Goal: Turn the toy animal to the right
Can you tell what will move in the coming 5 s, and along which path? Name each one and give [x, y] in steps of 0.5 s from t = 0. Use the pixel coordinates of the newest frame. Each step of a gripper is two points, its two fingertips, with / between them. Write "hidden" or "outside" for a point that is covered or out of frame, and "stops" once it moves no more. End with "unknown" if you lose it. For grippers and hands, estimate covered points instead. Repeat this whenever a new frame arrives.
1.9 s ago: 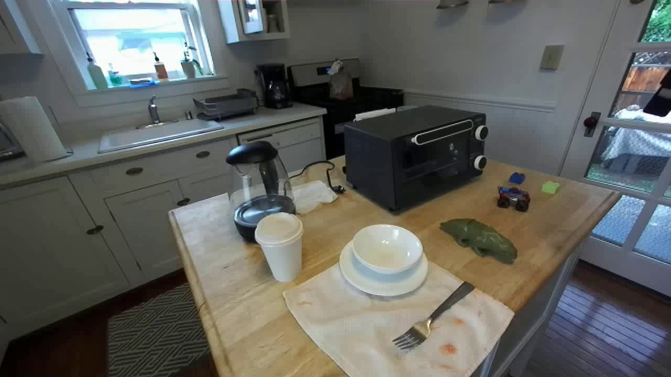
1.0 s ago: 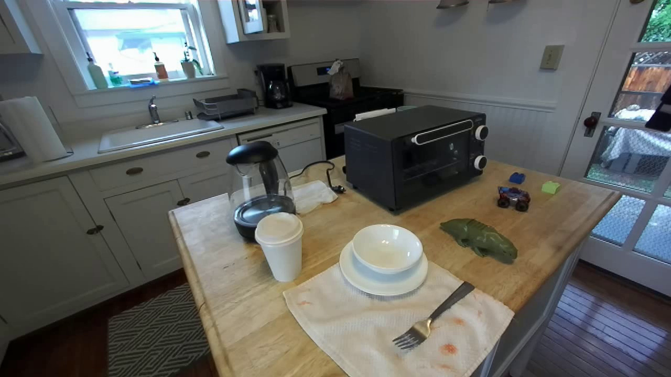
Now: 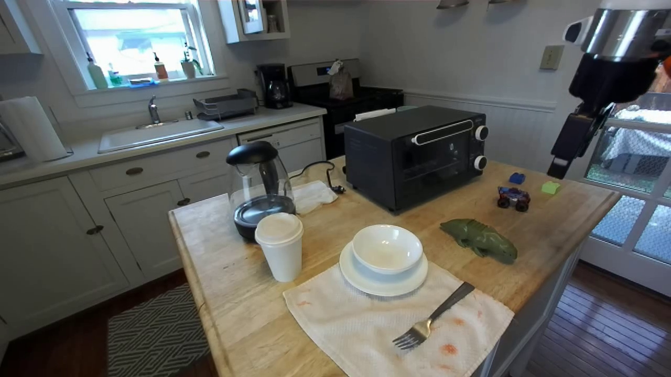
gripper: [574, 154]/[556, 174] [546, 175]/[527, 193] [529, 189]/[510, 205] [510, 200]/[488, 212] [502, 203]/[479, 213] [504, 212]/[481, 223] [503, 223]/[480, 235] [499, 228]/[476, 240] [493, 231]/[477, 240] stops

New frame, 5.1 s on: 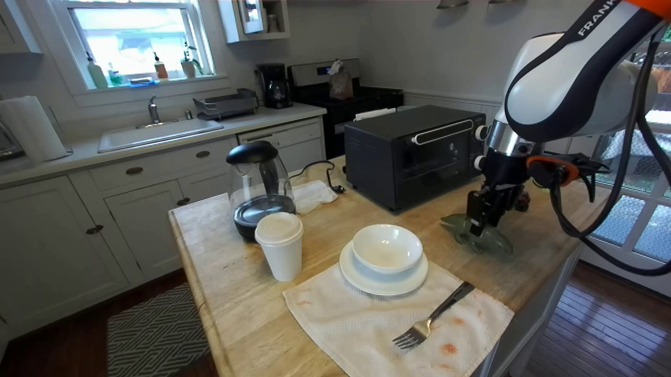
green toy animal: [477, 234] [477, 220] [477, 213] [481, 214] [490, 219] [497, 222] [502, 225] stops
gripper: [489, 229]/[476, 234] [489, 215]/[472, 217] [489, 210]/[470, 207] [493, 213]/[472, 207] [505, 220]/[484, 212] [514, 225]/[493, 217] [515, 226]/[493, 218] [514, 226]/[493, 218] [516, 227]/[495, 218] [525, 227]/[489, 212] [535, 217]/[490, 205]

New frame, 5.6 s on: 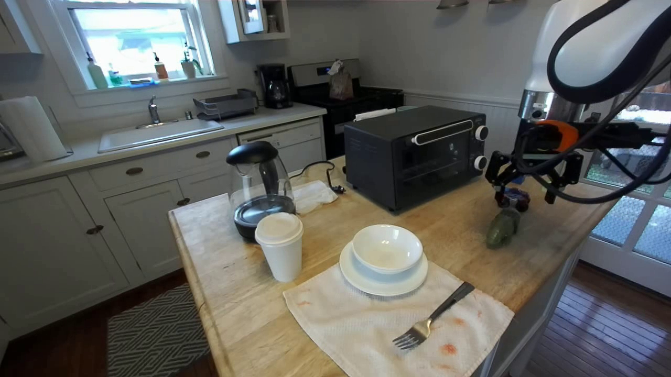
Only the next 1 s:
gripper: [546, 201]/[500, 201] [542, 192]/[504, 198] [545, 187]/[512, 196]

